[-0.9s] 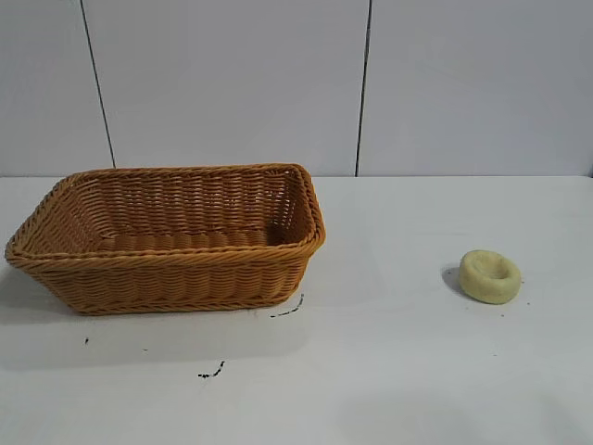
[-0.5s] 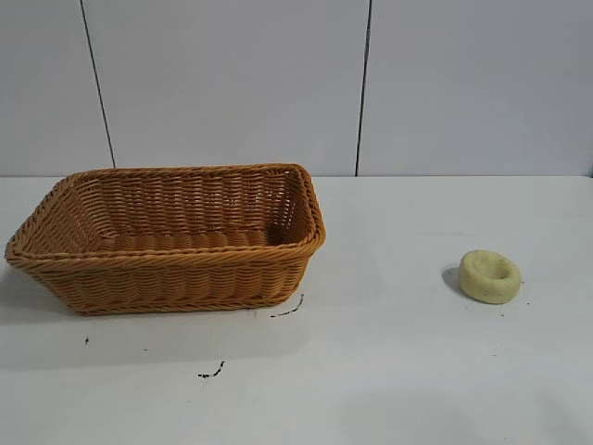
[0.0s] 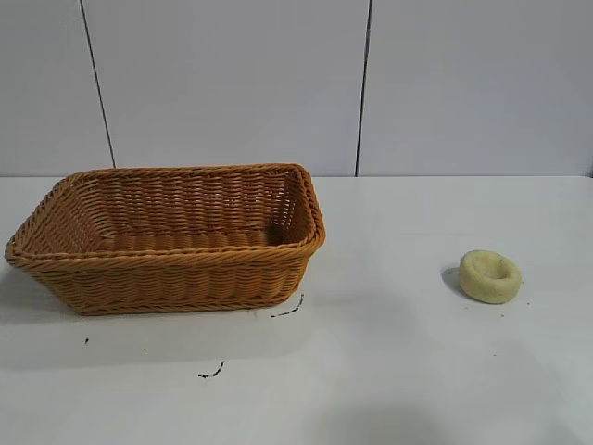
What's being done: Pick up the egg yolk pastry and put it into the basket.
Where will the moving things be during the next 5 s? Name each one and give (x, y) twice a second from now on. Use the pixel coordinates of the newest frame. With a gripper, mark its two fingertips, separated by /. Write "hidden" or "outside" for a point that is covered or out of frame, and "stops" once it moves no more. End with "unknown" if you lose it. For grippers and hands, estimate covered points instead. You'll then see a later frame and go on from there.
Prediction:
pale yellow egg yolk pastry: (489, 276) (489, 276) (489, 276) (489, 276) (491, 278) (503, 249) (508, 140) (382, 102) (221, 169) (191, 232) (191, 239)
robot's right gripper: outside outside (544, 223)/outside (496, 257)/(546, 249) (488, 294)/(531, 287) (504, 273)/(518, 271) (521, 150)/(535, 148) (390, 111)/(403, 108) (210, 168)/(222, 163) (191, 244)/(218, 232) (223, 142)/(266, 133)

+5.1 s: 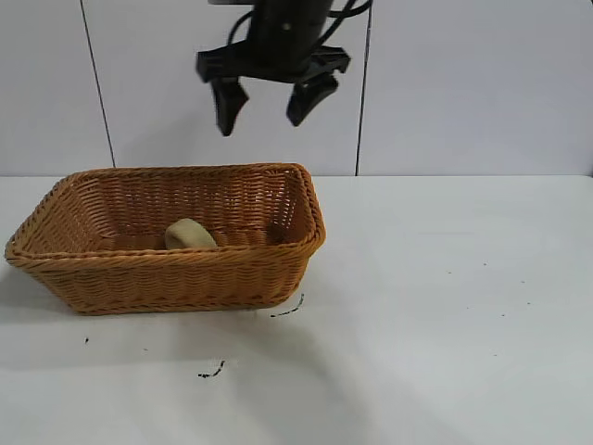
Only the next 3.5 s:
robot's right gripper: (252, 133)/(294, 125) (441, 105)/(483, 101) (519, 98)/(565, 93) outside outside stops

